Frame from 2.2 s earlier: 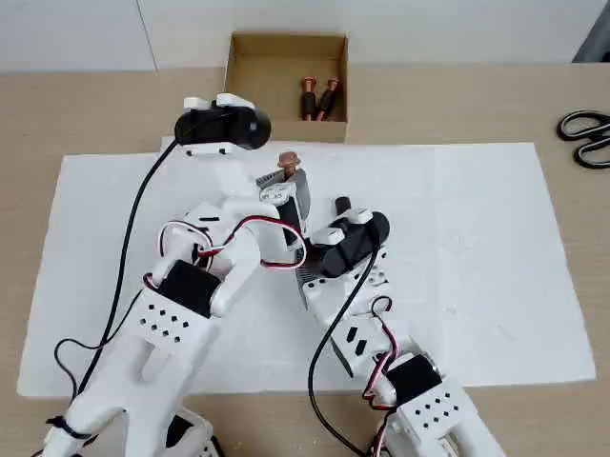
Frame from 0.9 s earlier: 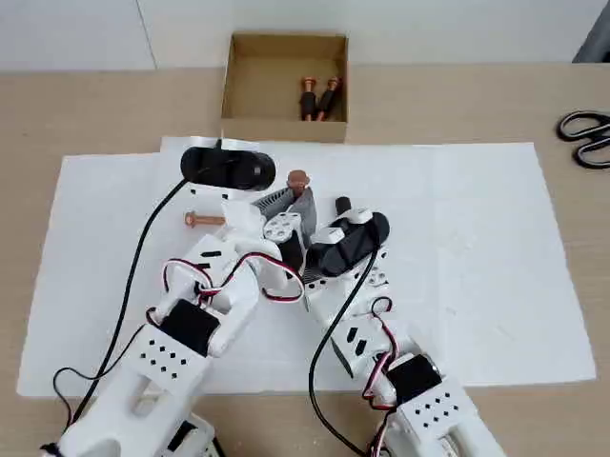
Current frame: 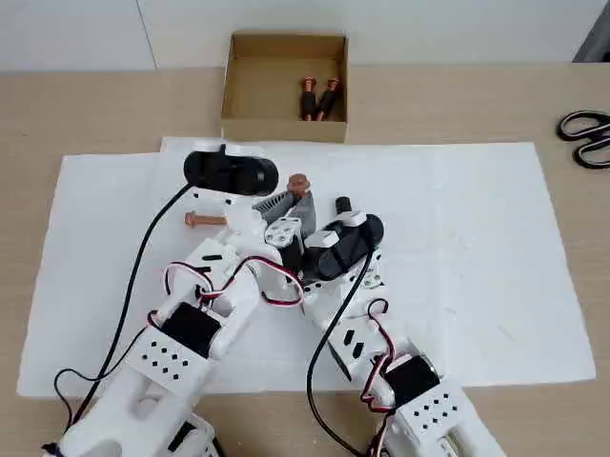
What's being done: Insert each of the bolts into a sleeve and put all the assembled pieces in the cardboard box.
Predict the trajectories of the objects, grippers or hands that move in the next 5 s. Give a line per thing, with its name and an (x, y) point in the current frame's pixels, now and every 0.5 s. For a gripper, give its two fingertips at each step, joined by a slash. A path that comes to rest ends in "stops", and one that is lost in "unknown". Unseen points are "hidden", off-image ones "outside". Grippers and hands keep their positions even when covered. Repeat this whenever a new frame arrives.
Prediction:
copper bolt: (305, 207) (307, 223) (309, 239) (310, 243) (310, 245) (311, 248) (311, 253) (312, 254) hidden hidden hidden
left gripper: (295, 191)/(311, 191) (298, 208)/(313, 209) (301, 225)/(315, 227) (301, 230)/(315, 232) (301, 231)/(316, 234) (299, 234)/(320, 236) (295, 237)/(327, 241) (252, 220)/(308, 224) (165, 249)/(223, 238) (109, 278)/(170, 264) (109, 277)/(170, 262)
right gripper: (297, 247)/(317, 239) (298, 247)/(318, 239) (299, 247)/(319, 239) (299, 247)/(319, 239) (300, 247)/(320, 239) (300, 247)/(320, 239) (299, 247)/(319, 240) (300, 248)/(321, 240) (317, 248)/(338, 240) (352, 204)/(373, 197) (319, 98)/(340, 91)

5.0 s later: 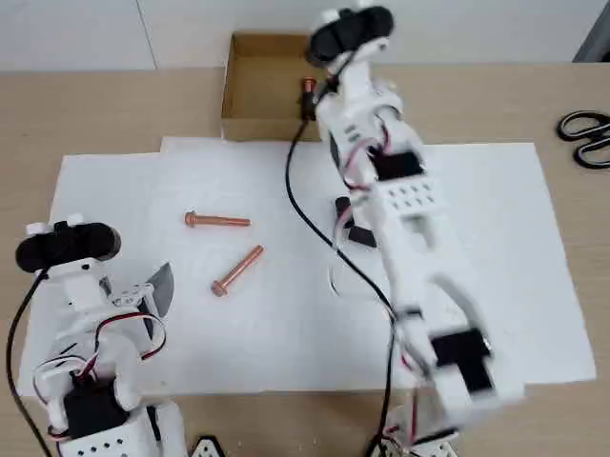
right gripper: (319, 98)/(340, 91) (301, 104)/(320, 95) (282, 109)/(300, 99) (303, 102)/(324, 92) (333, 91)/(359, 82) (364, 80)/(393, 72) (391, 110)/(425, 107) (393, 205)/(427, 202) (362, 240)/(393, 224) (351, 246)/(367, 213) (352, 247)/(367, 219)

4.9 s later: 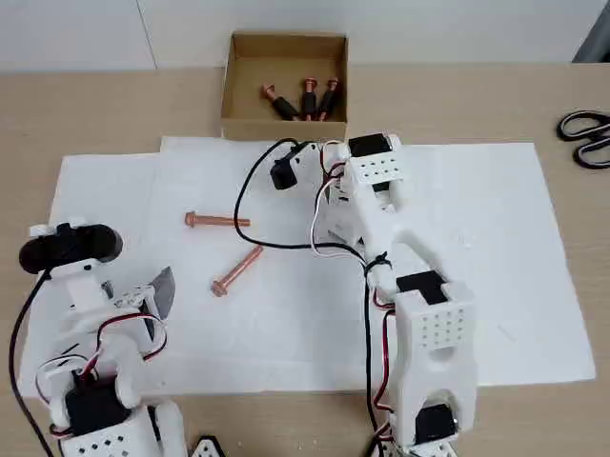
black sleeve: (364, 236) (364, 236) (372, 235) (377, 235) (381, 235) (391, 224) stops
left gripper: (110, 280)/(171, 267) (110, 280)/(171, 267) (110, 280)/(171, 267) (110, 281)/(171, 267) (111, 281)/(172, 268) (108, 279)/(170, 268) (128, 205)/(177, 220) (158, 212)/(201, 205) (190, 243)/(230, 200) (192, 239)/(214, 214) (193, 214)/(207, 203)
right gripper: (350, 248)/(366, 218) (360, 247)/(371, 223) (367, 244)/(377, 224) (372, 244)/(382, 225) (376, 244)/(386, 226) (385, 233)/(396, 214) stops

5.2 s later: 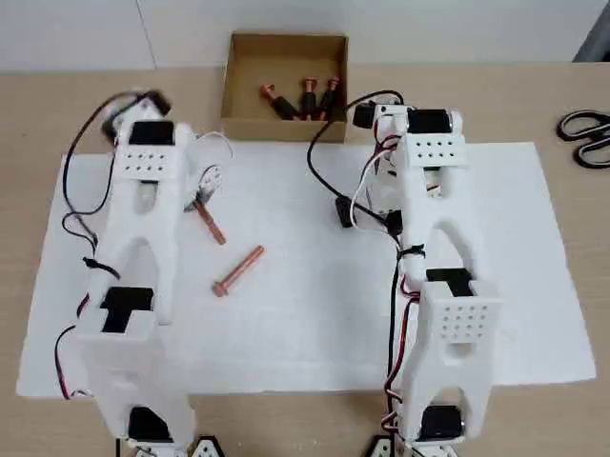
copper bolt: (206, 216) (195, 248) (195, 250) (195, 245) (208, 223) (220, 201) (233, 179) (253, 189) (273, 198) (274, 202) (276, 205)
black sleeve: (394, 222) (394, 222) (394, 222) (394, 222) (375, 219) (357, 217) (338, 214) hidden hidden hidden hidden
left gripper: (193, 205)/(204, 198) (192, 228)/(205, 234) (192, 236)/(204, 240) (192, 231)/(205, 235) (197, 208)/(213, 208) (203, 184)/(221, 181) (209, 161)/(230, 154) (231, 168)/(252, 162) (253, 174)/(274, 170) (255, 178)/(276, 175) (257, 182)/(278, 179)
right gripper: (388, 230)/(399, 211) (388, 230)/(399, 211) (388, 230)/(399, 211) (388, 230)/(399, 211) (368, 226)/(383, 211) (347, 222)/(366, 211) (327, 218)/(349, 210) (306, 228)/(327, 219) (285, 238)/(306, 228) (283, 241)/(304, 231) (282, 243)/(303, 234)

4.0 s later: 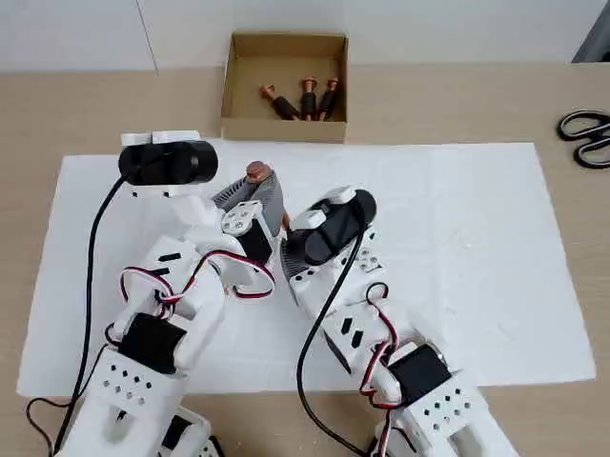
copper bolt: (273, 198) (274, 202) (276, 205) (278, 212) (284, 229) (288, 239) (290, 240) (293, 242) (297, 244) hidden (356, 125)
left gripper: (253, 174)/(274, 170) (255, 178)/(276, 175) (257, 182)/(278, 179) (260, 190)/(280, 188) (267, 210)/(285, 211) (273, 225)/(292, 230) (277, 231)/(303, 242) (261, 234)/(292, 244) (215, 230)/(248, 232) (159, 235)/(193, 233) (142, 249)/(176, 250)
right gripper: (285, 238)/(306, 228) (283, 241)/(304, 231) (282, 243)/(303, 234) (280, 246)/(301, 236) (280, 247)/(301, 237) (279, 247)/(300, 238) (279, 247)/(300, 237) (281, 245)/(302, 236) (285, 241)/(306, 233) (317, 190)/(339, 182) (326, 111)/(347, 104)

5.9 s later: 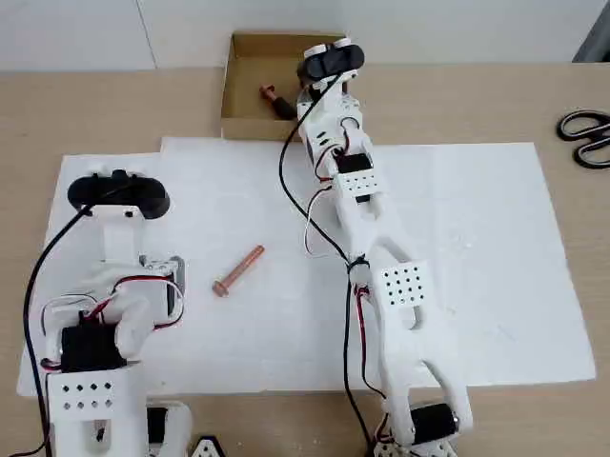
black sleeve: hidden hidden (345, 211) (345, 211) (345, 211) (345, 211) (345, 211) (344, 211) (352, 206) (369, 201) (373, 205)
left gripper: (144, 255)/(177, 256) (144, 255)/(177, 256) (144, 255)/(177, 256) (144, 255)/(177, 256) (145, 258)/(178, 259) (146, 262)/(180, 263) (148, 266)/(181, 268) (148, 266)/(181, 268) (148, 266)/(181, 268) (152, 254)/(186, 254) (188, 269)/(212, 277)
right gripper: (306, 101)/(325, 95) (310, 94)/(333, 88) (315, 88)/(341, 81) (339, 93)/(372, 88) (327, 160)/(358, 152) (328, 184)/(358, 178) (330, 208)/(358, 203) (332, 216)/(356, 210) (342, 208)/(361, 204) (359, 203)/(379, 199) (363, 207)/(383, 203)

